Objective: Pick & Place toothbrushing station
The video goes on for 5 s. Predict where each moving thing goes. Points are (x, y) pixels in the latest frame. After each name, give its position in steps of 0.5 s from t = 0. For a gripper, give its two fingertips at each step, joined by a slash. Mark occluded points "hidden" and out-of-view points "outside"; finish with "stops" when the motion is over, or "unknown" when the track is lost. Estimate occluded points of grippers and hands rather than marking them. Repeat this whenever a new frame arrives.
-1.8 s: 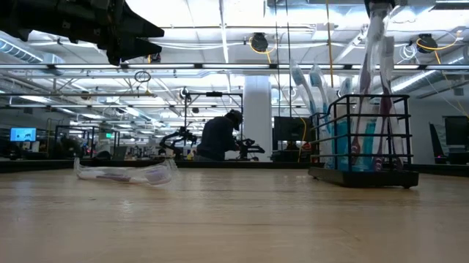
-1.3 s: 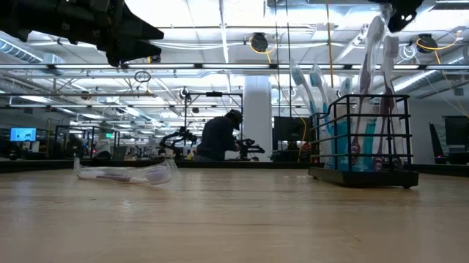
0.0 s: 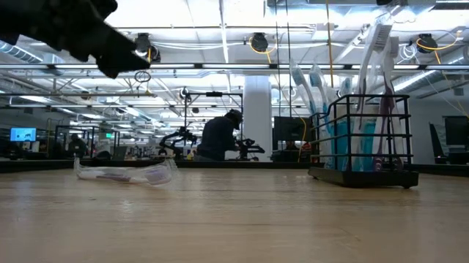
wrapped purple and white toothbrush: (125, 174) (125, 174) (123, 174) (145, 128) (199, 48) (244, 22) (280, 0) (283, 0) (285, 0) (294, 0) (329, 0)
robot's left gripper: (153, 60)/(141, 42) (123, 156)/(101, 158) (107, 187)/(87, 193) (115, 180)/(114, 180) (186, 19)/(186, 17) outside outside outside outside outside (228, 40)/(229, 22)

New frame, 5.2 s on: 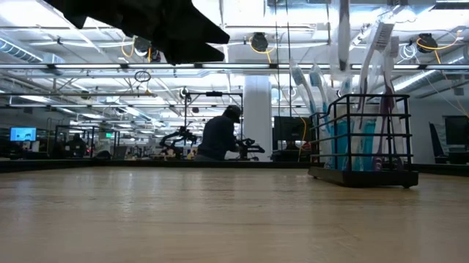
wrapped purple and white toothbrush: (344, 0) (348, 48) (348, 62) (349, 76) (349, 91) stops
robot's left gripper: (225, 54)/(228, 37) (225, 55)/(228, 39) (225, 55)/(228, 39) (225, 55)/(228, 39) (223, 60)/(226, 45) (198, 21)/outside (122, 13)/outside (115, 49)/(92, 30) (115, 69)/(99, 54) (119, 75)/(103, 60) (117, 79)/(100, 64)
robot's right gripper: outside (325, 1)/(325, 2) (316, 29)/(316, 30) (316, 30)/(314, 33) (332, 9)/(325, 23) outside (366, 28)/(361, 36) (378, 27)/(365, 41) (374, 35)/(360, 48) (358, 48)/(348, 56) (365, 52)/(357, 60)

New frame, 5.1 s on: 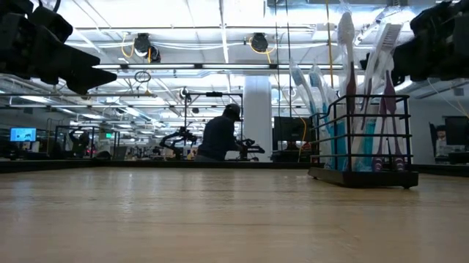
robot's right gripper: (366, 54)/(359, 61) (364, 68)/(357, 74) stops

